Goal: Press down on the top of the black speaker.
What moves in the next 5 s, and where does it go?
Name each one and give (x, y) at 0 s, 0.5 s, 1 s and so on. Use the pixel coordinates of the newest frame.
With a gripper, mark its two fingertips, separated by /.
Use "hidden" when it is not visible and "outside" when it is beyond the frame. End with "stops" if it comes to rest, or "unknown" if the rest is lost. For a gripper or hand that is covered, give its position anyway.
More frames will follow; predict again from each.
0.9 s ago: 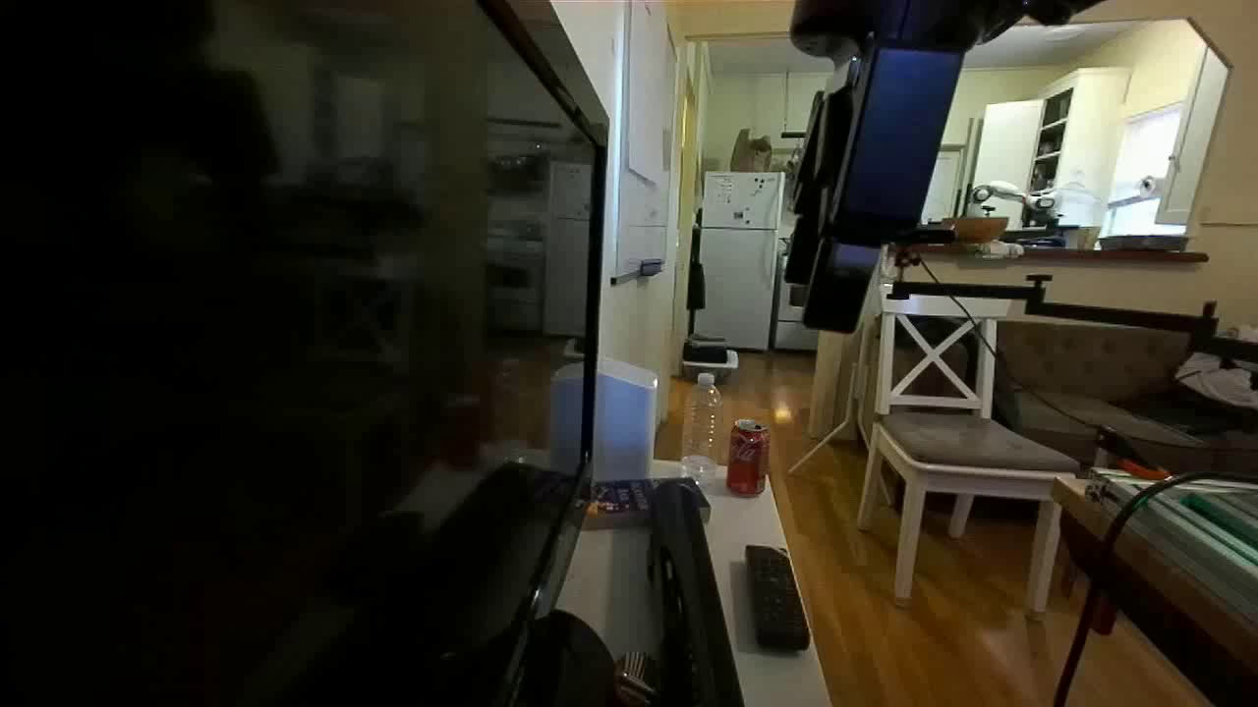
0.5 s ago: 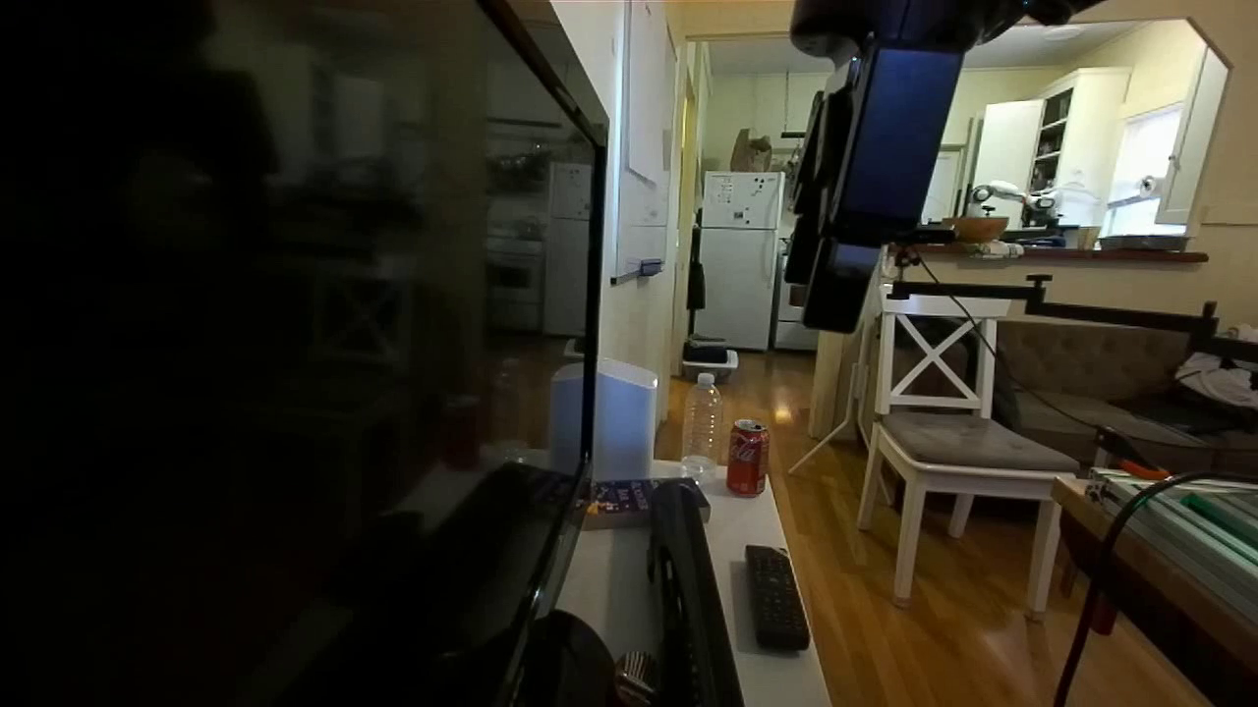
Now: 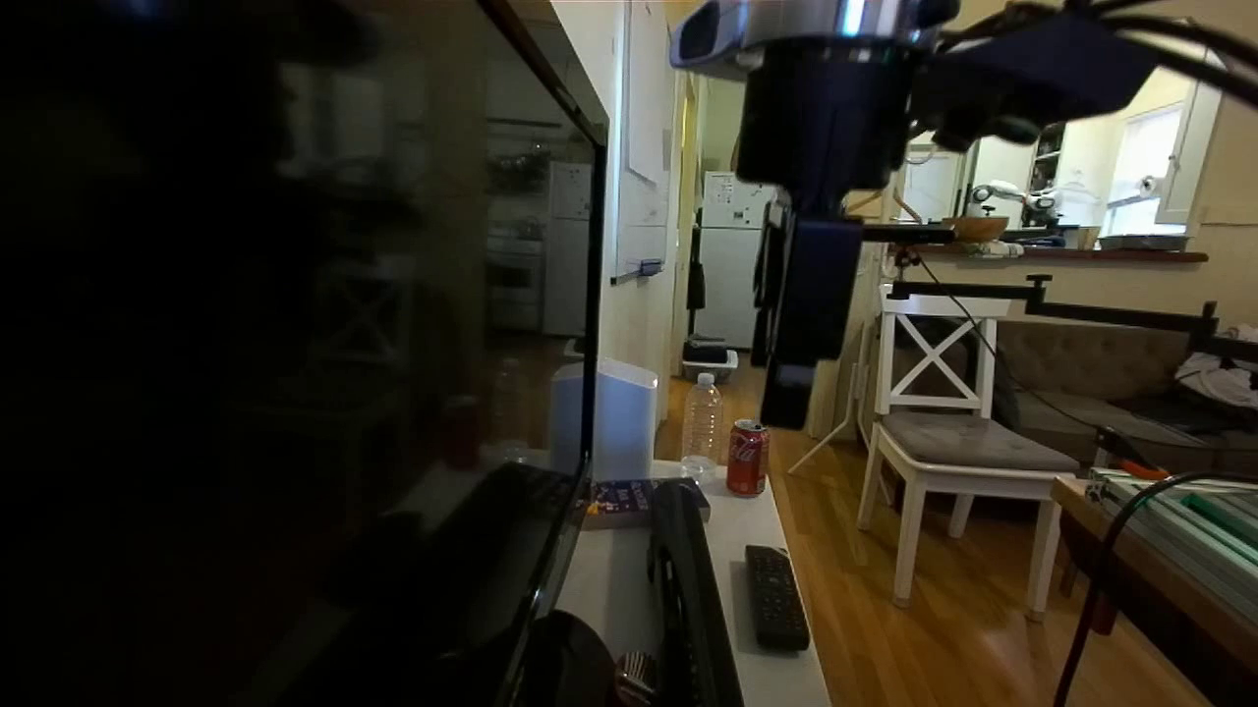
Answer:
gripper: (770, 363)/(782, 416) (734, 501)/(739, 536) (723, 595)/(724, 596) (725, 596)/(725, 597) (721, 624)/(721, 624) (704, 649)/(704, 649) (683, 643)/(683, 644) stops

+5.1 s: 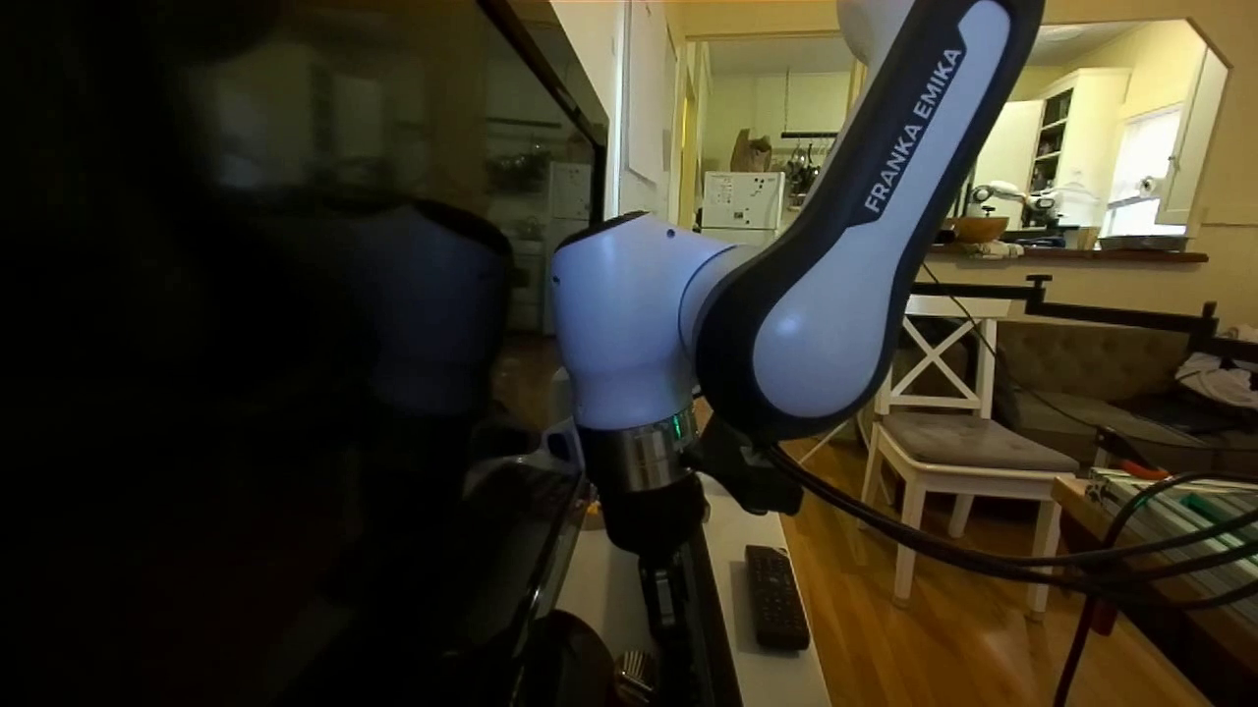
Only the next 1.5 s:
gripper: (679, 652)/(679, 653) (682, 651)/(682, 652) (713, 663)/(713, 664) (690, 532)/(692, 563)

